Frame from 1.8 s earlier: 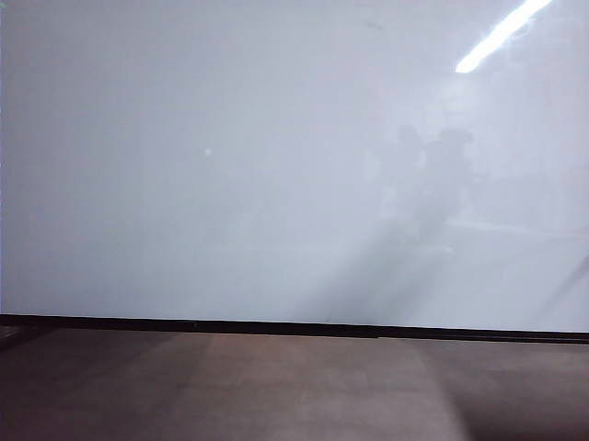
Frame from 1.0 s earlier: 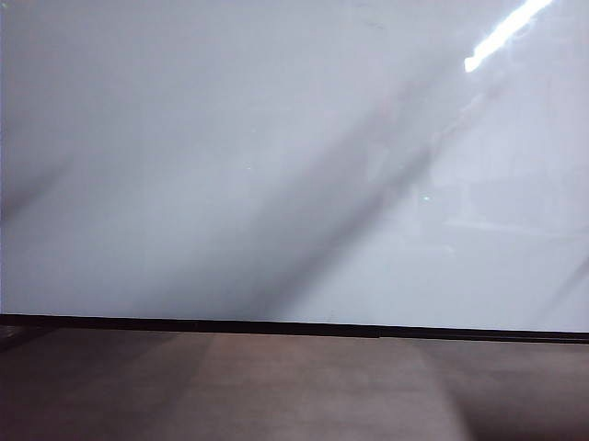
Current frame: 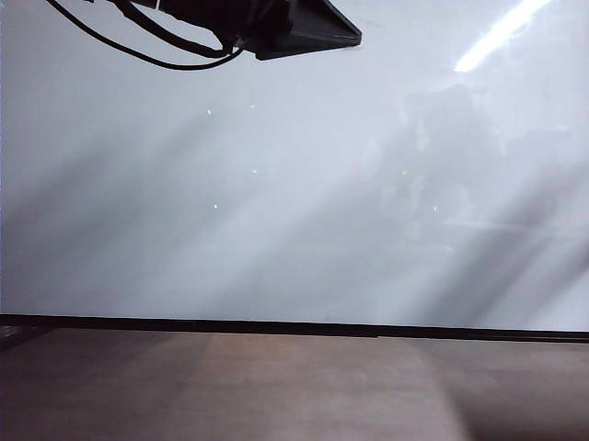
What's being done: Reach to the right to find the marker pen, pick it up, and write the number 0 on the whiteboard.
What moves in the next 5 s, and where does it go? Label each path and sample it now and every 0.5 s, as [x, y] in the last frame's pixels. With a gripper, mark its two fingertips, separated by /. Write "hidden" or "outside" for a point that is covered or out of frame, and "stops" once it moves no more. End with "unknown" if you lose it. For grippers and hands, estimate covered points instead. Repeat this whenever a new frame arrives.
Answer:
left gripper: [360, 39]/[356, 44] [364, 34]/[360, 40] [364, 39]/[360, 46] [364, 41]/[360, 47] [364, 42]/[360, 49] [364, 43]/[360, 50] [364, 42]/[360, 49] [336, 16]/[333, 22] outside outside outside

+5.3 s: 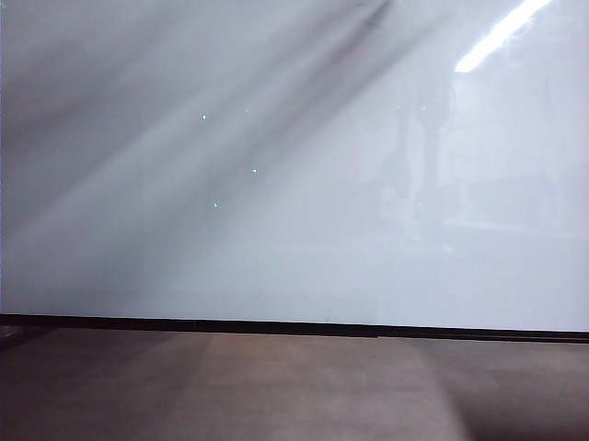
marker pen: hidden [401, 0] [414, 0] [435, 1] [453, 6] hidden hidden hidden [401, 0] [401, 0] [418, 15]

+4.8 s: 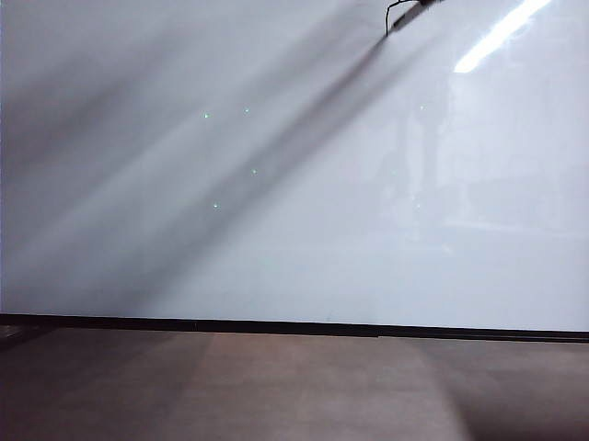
marker pen: [415, 11] [423, 22] [435, 24] [455, 21] hidden hidden hidden [447, 4] [456, 13] [459, 17] hidden
right gripper: [421, 3]/[432, 3] [426, 12]/[440, 13] [438, 15]/[452, 15] [459, 10]/[473, 11] outside outside outside outside [462, 4]/[474, 4] [463, 6]/[476, 6] outside

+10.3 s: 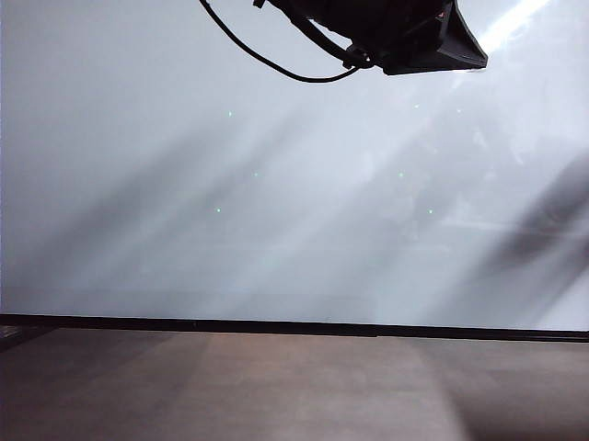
left gripper: [487, 62]/[482, 68] [487, 66]/[482, 72] [486, 68]/[482, 75] [479, 44]/[475, 52] [471, 13]/[467, 20] outside outside outside [94, 125]/[98, 132] [88, 152]/[93, 160] [80, 163]/[85, 171]

